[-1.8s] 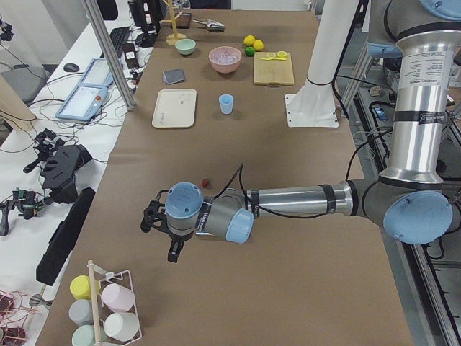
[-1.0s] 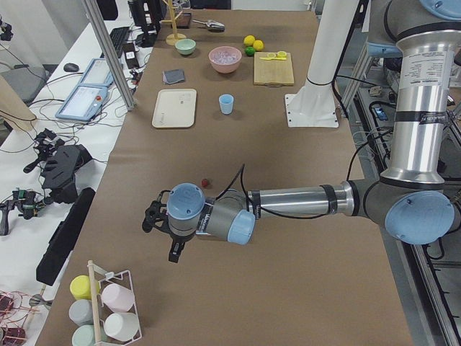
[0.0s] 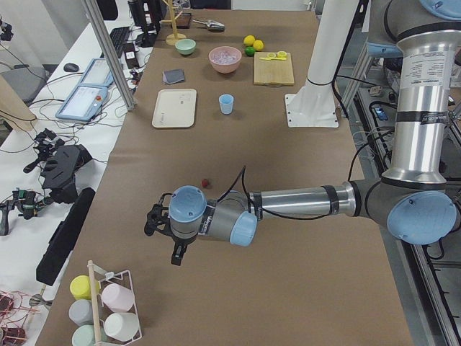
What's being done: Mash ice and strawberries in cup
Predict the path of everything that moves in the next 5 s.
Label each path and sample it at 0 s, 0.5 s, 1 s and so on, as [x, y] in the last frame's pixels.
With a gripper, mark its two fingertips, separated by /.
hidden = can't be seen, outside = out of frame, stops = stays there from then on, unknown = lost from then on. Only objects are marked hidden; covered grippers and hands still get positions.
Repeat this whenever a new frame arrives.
robot's left gripper: [179, 257]/[187, 231] [181, 259]/[190, 233] [183, 260]/[191, 233] [185, 259]/[193, 233] [185, 259]/[193, 233] [184, 257]/[192, 231] [183, 255]/[192, 229] [185, 254]/[193, 228] stops
robot's right gripper: outside outside outside [217, 12]/[216, 6] [216, 23]/[214, 18] [217, 42]/[212, 34] [222, 51]/[216, 44] [223, 55]/[219, 48] [224, 57]/[220, 51] stops

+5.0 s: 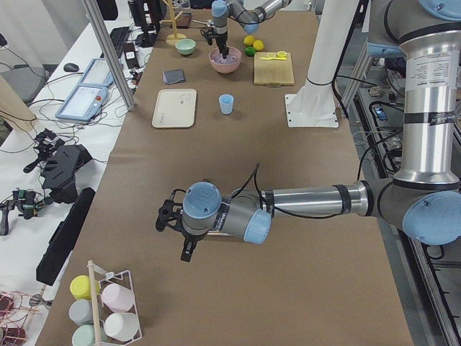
clear ice cube: [224, 58] [222, 57] [219, 56] [220, 61] [222, 72] [225, 82] [225, 89] [226, 95] hidden hidden hidden
robot's right gripper: [225, 58]/[222, 54] [223, 58]/[221, 54] [220, 55]/[218, 51] [219, 60]/[218, 57] [223, 72]/[222, 69] [225, 84]/[225, 81] [228, 95]/[227, 92] [225, 98]/[225, 94] [224, 99]/[224, 94] [222, 92]/[221, 86] [216, 73]/[215, 66]

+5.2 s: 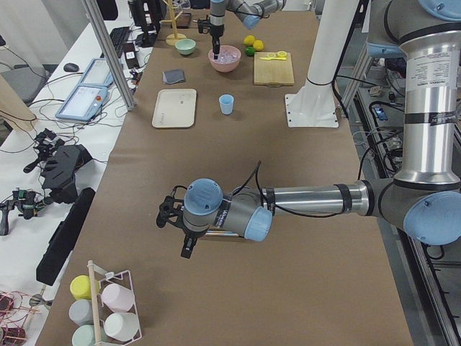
clear ice cube: [230, 59] [230, 59] [230, 59] [230, 59] [230, 59] [230, 59] [229, 58] [227, 56] [226, 59] [225, 72] [224, 85]
robot's right gripper: [215, 62]/[214, 55] [221, 54]/[219, 48] [224, 53]/[223, 47] [228, 57]/[225, 51] [230, 59]/[228, 54] [231, 59]/[230, 55] [231, 59]/[230, 56] [230, 58]/[229, 56] [226, 56]/[225, 54] [226, 70]/[225, 68] [225, 84]/[225, 82]

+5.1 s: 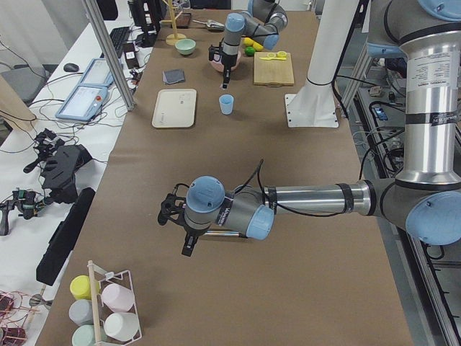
robot's right gripper: [225, 87]/[225, 84] [224, 94]/[224, 91] [225, 97]/[225, 94] [224, 95]/[224, 88] [222, 78]/[221, 71] [223, 62]/[221, 56] [227, 55]/[225, 48] [223, 47]/[222, 39] [221, 46]/[225, 37] [220, 51]/[228, 42] [217, 48]/[226, 41]

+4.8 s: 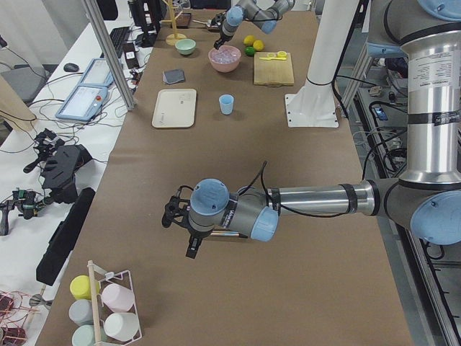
clear ice cube: [215, 53] [215, 53] [215, 53] [215, 53] [215, 52] [214, 51] [214, 51] [215, 56] [217, 61] [219, 68] [222, 79]
robot's right gripper: [218, 49]/[227, 41] [217, 49]/[225, 43] [217, 51]/[225, 46] [218, 53]/[223, 48] [217, 52]/[223, 48] [218, 50]/[221, 47] [218, 50]/[220, 48] [214, 49]/[217, 47] [214, 55]/[217, 54] [221, 69]/[223, 67] [226, 81]/[227, 79]

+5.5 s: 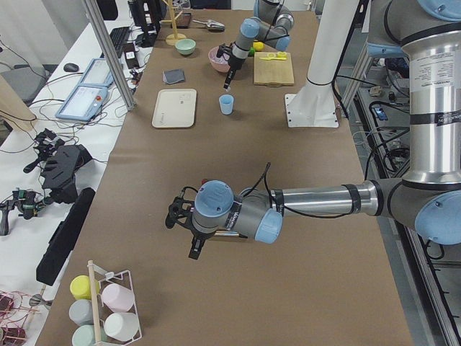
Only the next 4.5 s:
robot's left gripper: [194, 251]/[203, 226] [195, 252]/[204, 226] [197, 254]/[206, 228] [197, 253]/[206, 227] [193, 240]/[201, 215] [192, 212]/[198, 189] [195, 186]/[199, 167] [200, 175]/[204, 159] [200, 184]/[205, 168] [197, 189]/[203, 175]
robot's right gripper: [225, 88]/[226, 86] [225, 94]/[226, 92] [224, 98]/[225, 96] [224, 98]/[226, 93] [226, 86]/[228, 79] [223, 67]/[225, 60] [220, 50]/[220, 43] [220, 33]/[218, 28] [220, 19]/[217, 14] [220, 11]/[217, 6]

